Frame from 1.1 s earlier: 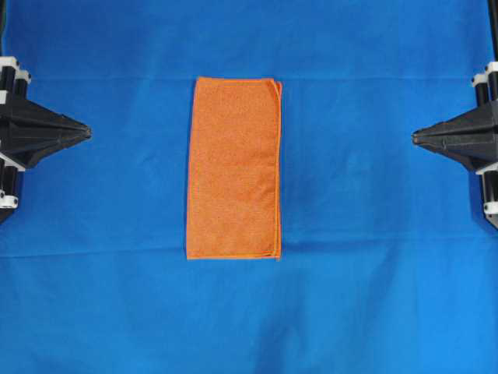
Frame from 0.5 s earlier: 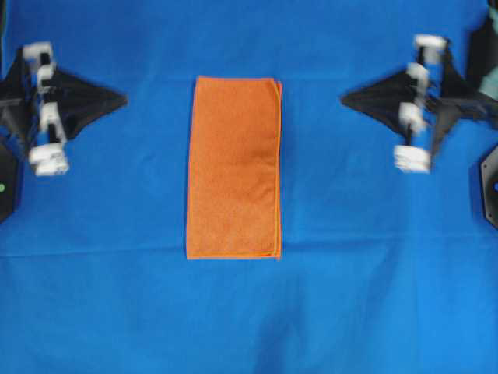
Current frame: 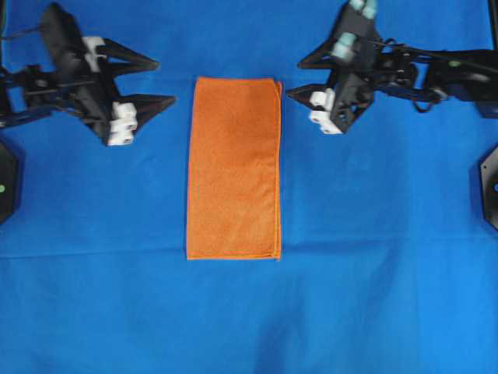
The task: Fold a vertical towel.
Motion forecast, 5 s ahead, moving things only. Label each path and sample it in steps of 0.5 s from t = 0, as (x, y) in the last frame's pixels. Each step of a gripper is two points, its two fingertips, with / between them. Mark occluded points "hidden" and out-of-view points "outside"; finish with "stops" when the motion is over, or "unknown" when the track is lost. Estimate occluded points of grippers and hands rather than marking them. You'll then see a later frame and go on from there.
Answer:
orange towel: (234, 168) (234, 168) (235, 167) (238, 164) (241, 146) (243, 132) (243, 148) (243, 173) stops
robot's left gripper: (156, 62)/(176, 104) (181, 57)/(204, 90) (196, 71)/(207, 87) (205, 82)/(208, 87) (211, 51)/(214, 56) (209, 42)/(213, 48) (202, 91)/(204, 98) (203, 176)/(202, 183) (208, 196)/(207, 203) (209, 196)/(208, 205) (210, 189)/(206, 227)
robot's right gripper: (284, 101)/(302, 59) (271, 103)/(288, 66) (271, 96)/(282, 73) (274, 91)/(281, 79) (281, 71)/(288, 59) (279, 52)/(287, 39) (283, 101)/(289, 86) (288, 169)/(290, 152) (285, 190)/(287, 175) (284, 194)/(287, 179) (279, 215)/(284, 173)

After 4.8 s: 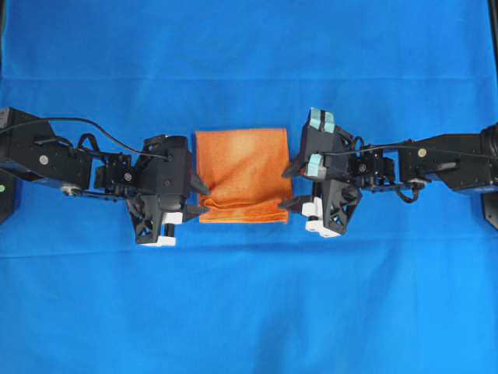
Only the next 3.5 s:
robot's left gripper: (210, 190)/(208, 213) (199, 198)/(191, 241) (160, 179)/(148, 229) (87, 152)/(74, 206) (66, 139)/(59, 188) stops
robot's right gripper: (279, 214)/(285, 169) (285, 230)/(287, 185) (323, 212)/(320, 157) (400, 192)/(393, 135) (422, 197)/(415, 146) stops

